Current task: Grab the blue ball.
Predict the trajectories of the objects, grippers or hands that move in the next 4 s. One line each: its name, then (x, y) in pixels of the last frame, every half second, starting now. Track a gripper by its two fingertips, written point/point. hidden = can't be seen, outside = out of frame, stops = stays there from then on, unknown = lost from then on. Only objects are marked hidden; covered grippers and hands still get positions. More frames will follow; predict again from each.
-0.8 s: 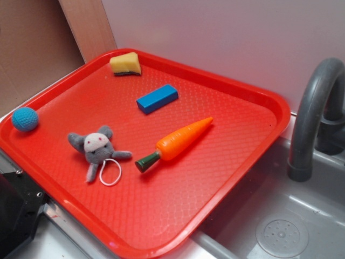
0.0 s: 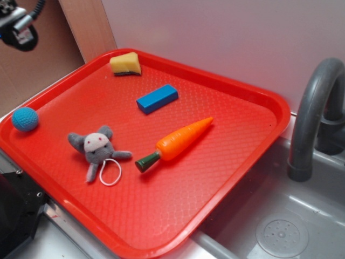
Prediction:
blue crocheted ball: (25, 119) (25, 119) (25, 119) (25, 119) (25, 119) (24, 122) (31, 108) (48, 70) (65, 31)
robot's right gripper: outside/(24, 42) (5, 45)/(35, 54) (2, 65)/(31, 79) (5, 83)/(33, 100) (4, 98)/(29, 117) (10, 113)/(27, 127) (13, 115)/(25, 124) (42, 88)/(54, 94) (59, 26)/(71, 29)

